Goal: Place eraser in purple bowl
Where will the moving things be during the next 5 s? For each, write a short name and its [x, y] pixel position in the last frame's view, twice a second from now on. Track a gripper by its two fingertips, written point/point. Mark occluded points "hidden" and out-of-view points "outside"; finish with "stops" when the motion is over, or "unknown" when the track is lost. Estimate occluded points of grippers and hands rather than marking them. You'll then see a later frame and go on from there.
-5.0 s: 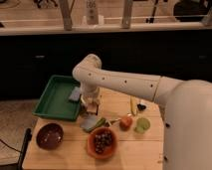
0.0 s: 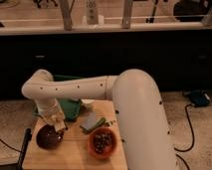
robot's right gripper: [55, 124]/[54, 125] [54, 124]/[53, 125] [53, 124]/[52, 125] [55, 123]/[49, 126] [54, 123]/[48, 126] [55, 122]/[47, 127] [58, 120]/[44, 128] [57, 120]/[46, 127] [53, 122]/[50, 124] [55, 121]/[47, 126] [54, 122]/[49, 125]

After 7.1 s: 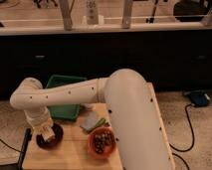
wooden eraser: [47, 132] [49, 135] stops
robot's right gripper: [54, 125]/[32, 139] [56, 124]/[31, 139] [56, 122]/[31, 136] [54, 119]/[29, 133] stops

